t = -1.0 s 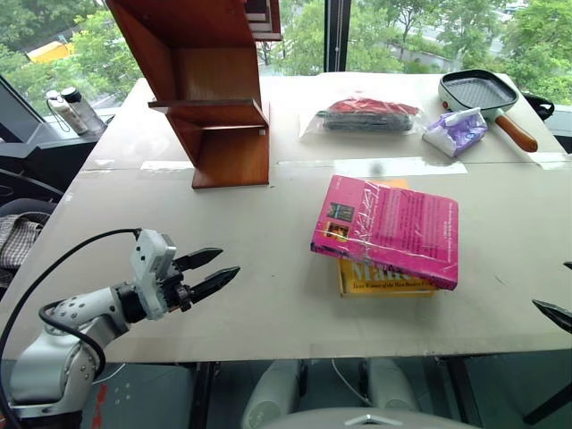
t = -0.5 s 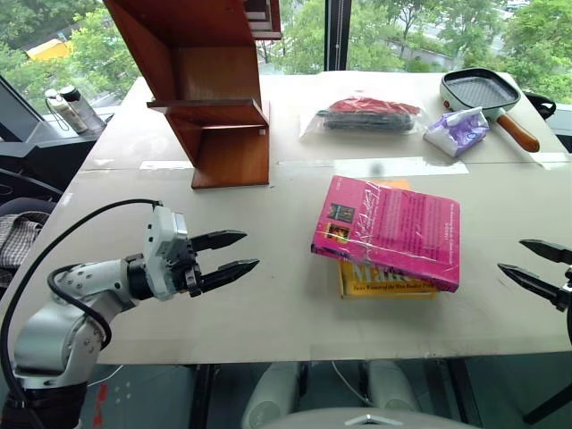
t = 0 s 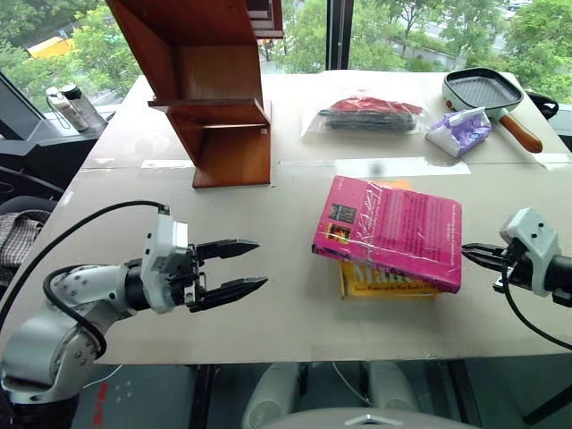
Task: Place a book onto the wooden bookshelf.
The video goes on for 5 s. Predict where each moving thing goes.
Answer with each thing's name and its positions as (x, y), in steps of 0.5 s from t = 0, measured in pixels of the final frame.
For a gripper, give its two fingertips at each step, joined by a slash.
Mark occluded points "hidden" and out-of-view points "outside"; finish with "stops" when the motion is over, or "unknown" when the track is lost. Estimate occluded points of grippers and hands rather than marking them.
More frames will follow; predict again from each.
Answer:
pink book: (387, 231) (369, 225) (365, 225) (362, 224) (363, 224) (371, 224) (376, 221) (341, 181) (361, 71) (303, 43) (234, 64)
left gripper: (260, 245)/(268, 279) (254, 256)/(265, 288) (275, 250)/(279, 274) (297, 244)/(294, 260) (312, 236)/(312, 254) (326, 220)/(329, 243) (338, 214)/(339, 230) (310, 176)/(310, 188) (330, 74)/(329, 53) (288, 46)/(286, 22) (234, 72)/(234, 49)
right gripper: (462, 246)/(461, 252) (439, 236)/(439, 244) (453, 232)/(445, 255) (468, 229)/(451, 266) (470, 232)/(452, 282) (473, 235)/(456, 289) (464, 227)/(445, 282) (456, 201)/(433, 252) (470, 164)/(442, 211) (492, 137)/(460, 185) (509, 117)/(474, 165)

